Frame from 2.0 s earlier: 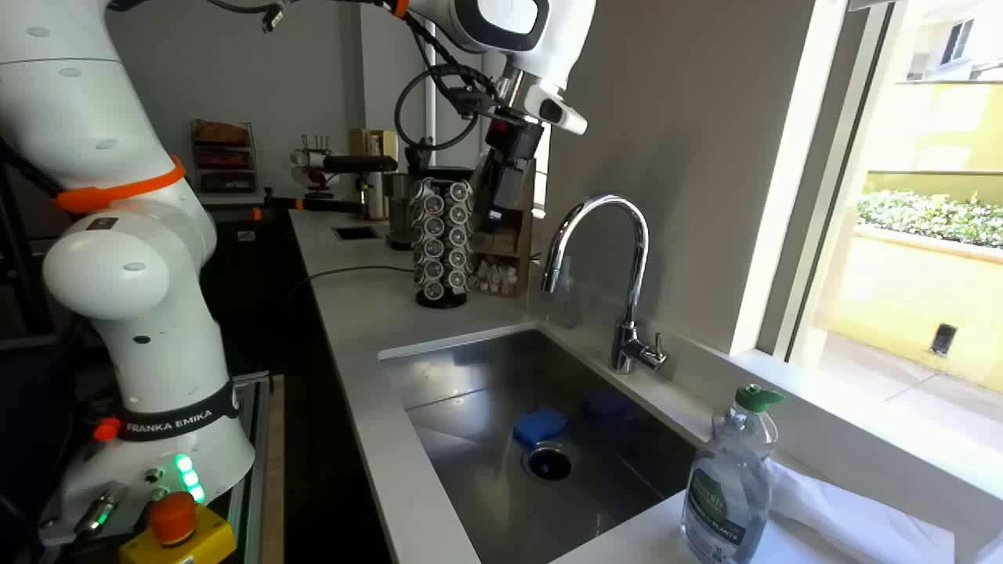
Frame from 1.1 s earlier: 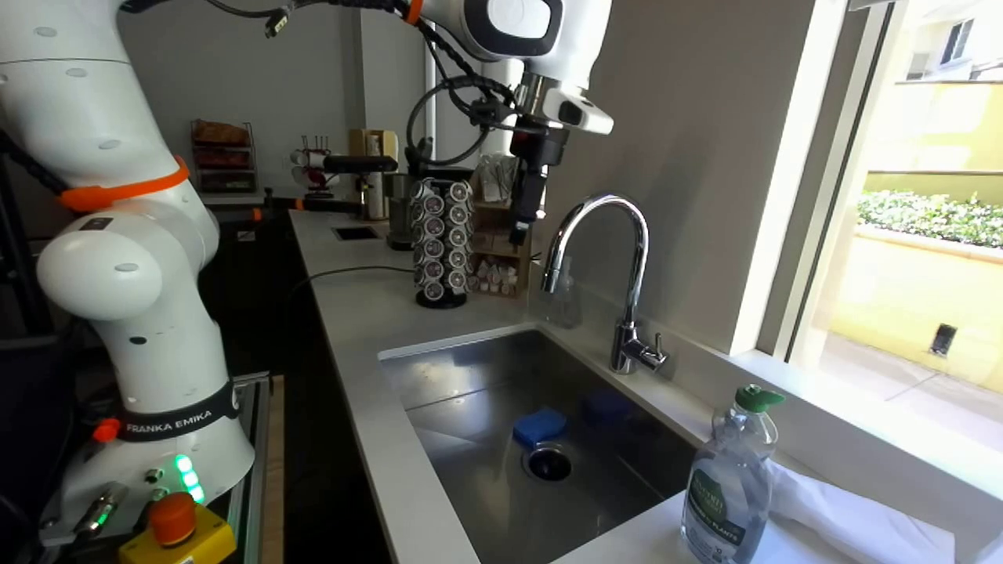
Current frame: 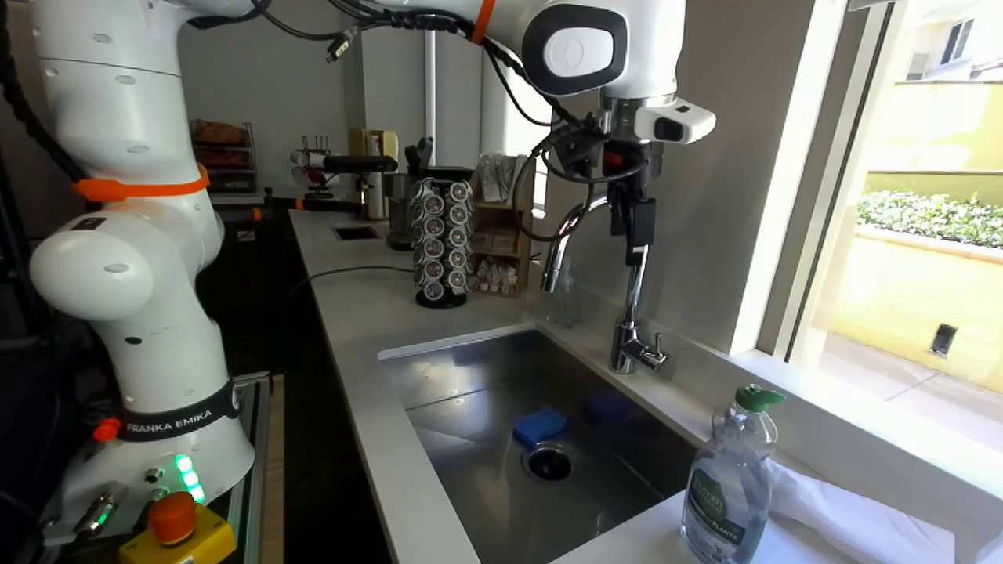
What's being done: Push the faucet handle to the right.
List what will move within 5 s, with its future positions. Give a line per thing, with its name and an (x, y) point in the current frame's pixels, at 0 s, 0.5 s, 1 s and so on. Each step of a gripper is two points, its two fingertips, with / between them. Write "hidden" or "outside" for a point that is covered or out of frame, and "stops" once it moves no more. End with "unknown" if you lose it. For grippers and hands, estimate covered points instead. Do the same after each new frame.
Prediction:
gripper: (634, 266)/(618, 238) (648, 269)/(624, 244) (662, 290)/(630, 266) (670, 303)/(632, 279) (688, 316)/(648, 292) (688, 318)/(648, 294) (695, 326)/(652, 302) (691, 337)/(648, 313) (681, 343)/(651, 326) (678, 347)/(646, 330) (662, 342)/(656, 338)

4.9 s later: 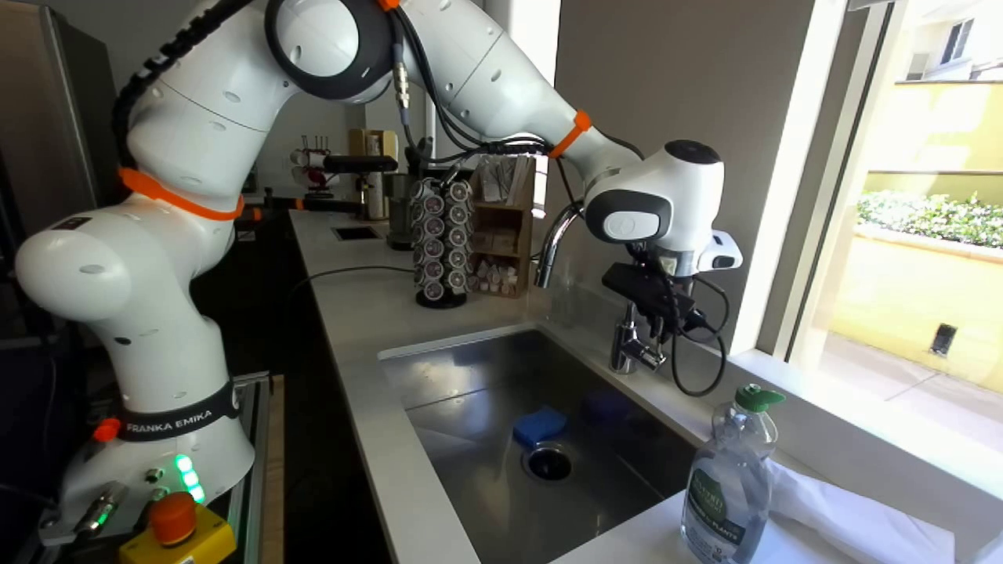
gripper: (664, 343)/(655, 338) (660, 340)/(659, 340) (671, 344)/(652, 333) (671, 344)/(648, 331) (663, 341)/(658, 338) (663, 341)/(658, 338) (663, 340)/(658, 337) (666, 338)/(661, 334) (676, 335)/(671, 332) (682, 339)/(677, 336) (683, 341)/(678, 337)

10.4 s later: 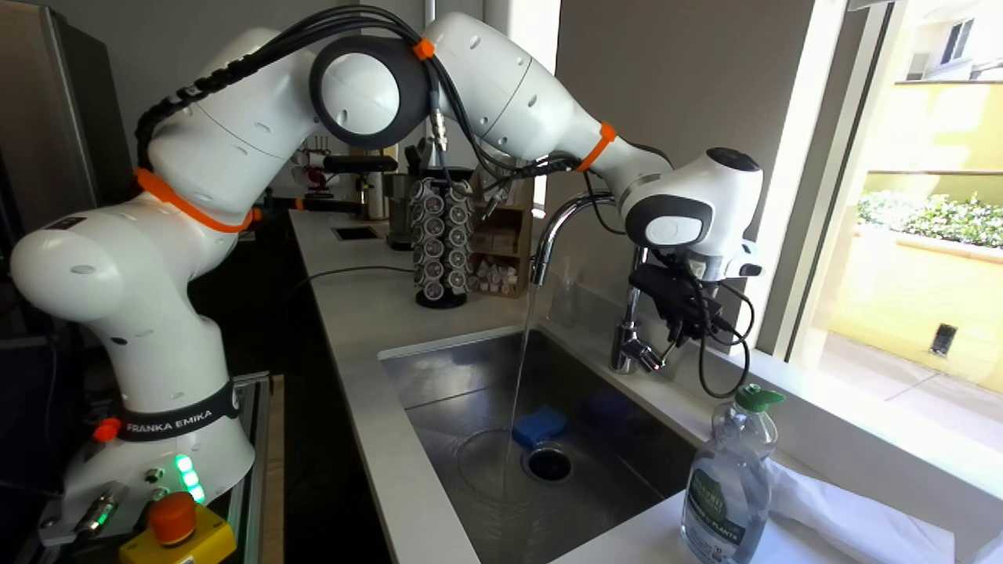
gripper: (679, 346)/(674, 343) (673, 350)/(667, 346) (666, 358)/(659, 354) (660, 363)/(654, 360) (660, 363)/(654, 360) (671, 372)/(650, 360) (695, 362)/(648, 339) (705, 347)/(655, 324) (701, 332)/(649, 309) (687, 323)/(634, 299) (671, 318)/(619, 295)

